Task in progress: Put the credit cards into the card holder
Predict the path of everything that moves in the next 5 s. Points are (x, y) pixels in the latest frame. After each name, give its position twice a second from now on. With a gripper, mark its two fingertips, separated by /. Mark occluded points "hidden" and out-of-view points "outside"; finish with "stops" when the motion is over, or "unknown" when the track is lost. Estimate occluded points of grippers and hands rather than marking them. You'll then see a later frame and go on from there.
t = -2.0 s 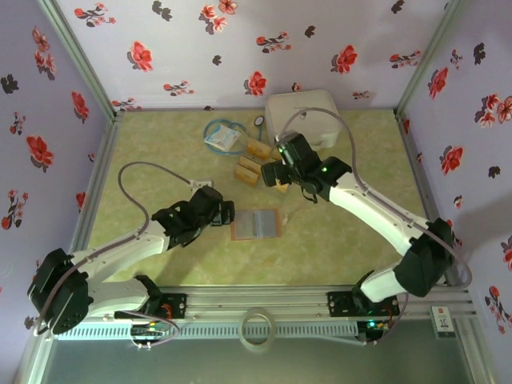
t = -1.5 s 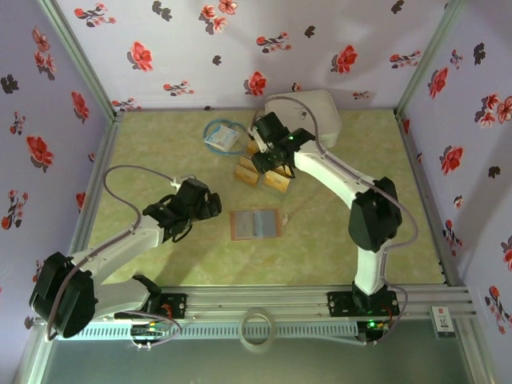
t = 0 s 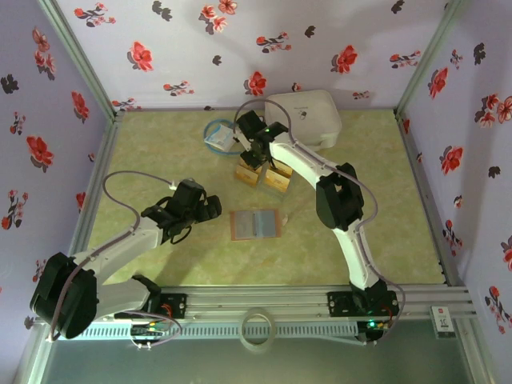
gold credit card: hidden hidden hidden hidden (258, 137) (280, 171) (281, 197) (272, 210) (269, 213) (268, 214) (265, 215)
robot's left gripper: (187, 211)/(214, 204) (188, 211)/(215, 203) (189, 212)/(216, 204) (190, 212)/(216, 204) (190, 212)/(217, 204) (190, 209)/(217, 202) (195, 213)/(222, 208) (207, 218)/(234, 218) (207, 218)/(234, 220) (208, 220)/(236, 222) (209, 221)/(237, 224)
robot's right gripper: (255, 160)/(257, 158) (256, 158)/(256, 158) (256, 155)/(256, 155) (256, 139)/(256, 139) (270, 144)/(270, 144) (289, 181)/(289, 181) (286, 206)/(286, 206) (275, 214)/(275, 214) (274, 215)/(274, 215) (273, 216)/(273, 216) (270, 219)/(270, 219)

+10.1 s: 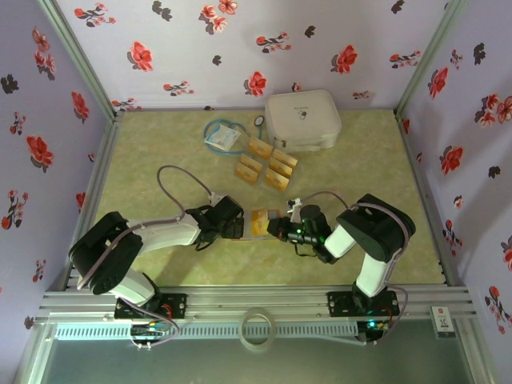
tan card holder with clear sleeves: (256, 225) (256, 225) (256, 225) (256, 225) (256, 225) (256, 225) (256, 225) (260, 227) (265, 231) stops
robot's right gripper: (265, 226)/(265, 226) (264, 226)/(264, 226) (264, 227)/(264, 227) (264, 227)/(264, 227) (263, 227)/(264, 227) (262, 226)/(263, 226) (260, 224)/(265, 226) (262, 225)/(271, 227) (270, 221)/(278, 222) (279, 226)/(279, 226) (276, 226)/(276, 226)

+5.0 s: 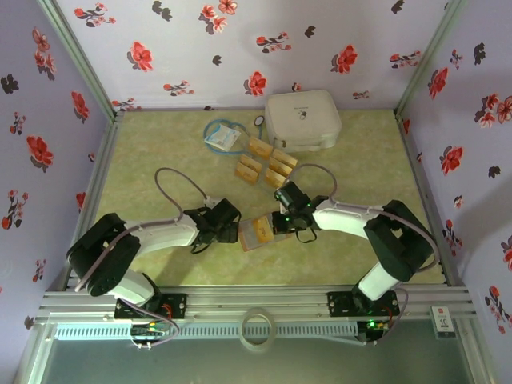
gold credit card: (263, 230) (258, 232) (254, 233) (254, 233) (254, 233) (253, 233) (252, 233) stops
robot's right gripper: (277, 226)/(277, 226) (270, 228)/(270, 228) (267, 229)/(267, 229) (273, 225)/(273, 225) (266, 224)/(266, 224) (264, 226)/(264, 226) (261, 225)/(261, 225) (254, 227)/(254, 227) (254, 220)/(254, 220) (260, 227)/(260, 227) (259, 231)/(259, 231)

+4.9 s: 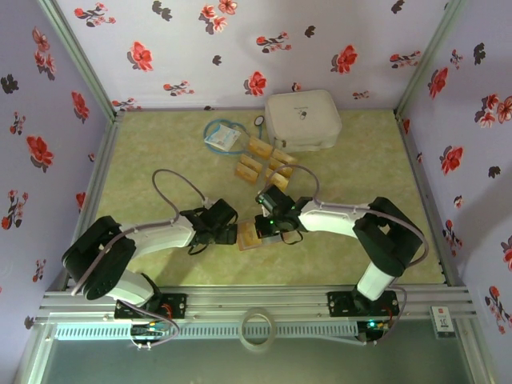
robot's left gripper: (202, 231)/(230, 233) (203, 231)/(230, 233) (203, 230)/(231, 232) (204, 225)/(232, 226) (205, 225)/(233, 225) (204, 229)/(232, 229) (205, 230)/(232, 230) (205, 230)/(232, 230) (205, 230)/(232, 230) (194, 229)/(222, 226) (190, 227)/(218, 222)
robot's right gripper: (259, 230)/(259, 230) (256, 233)/(256, 233) (252, 227)/(258, 226) (265, 211)/(279, 209) (272, 225)/(285, 225) (269, 223)/(283, 223) (269, 226)/(282, 226) (266, 227)/(278, 227) (256, 229)/(266, 229) (239, 225)/(249, 226) (230, 233)/(240, 234)

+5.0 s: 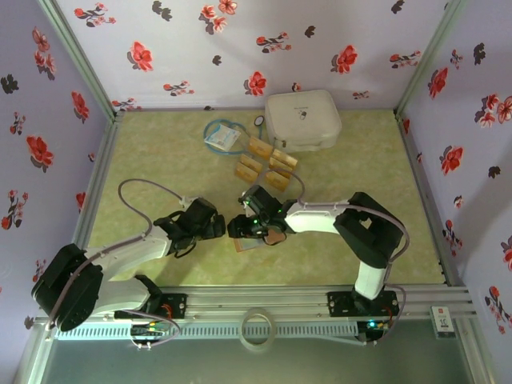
robot's left gripper: (190, 227)/(218, 222) (198, 224)/(226, 221) (217, 224)/(245, 226) (215, 226)/(243, 229) (219, 222)/(247, 226) (218, 220)/(245, 224) (210, 203)/(239, 205) (193, 205)/(222, 202) (182, 212)/(210, 205) (188, 212)/(215, 206) (188, 215)/(216, 209)
robot's right gripper: (230, 233)/(240, 234) (249, 207)/(260, 207) (285, 214)/(297, 214) (295, 219)/(296, 219) (303, 224)/(303, 224) (298, 216)/(319, 219) (312, 181)/(342, 182) (294, 169)/(321, 165) (281, 173)/(292, 169) (276, 176)/(283, 172) (276, 178)/(282, 174)

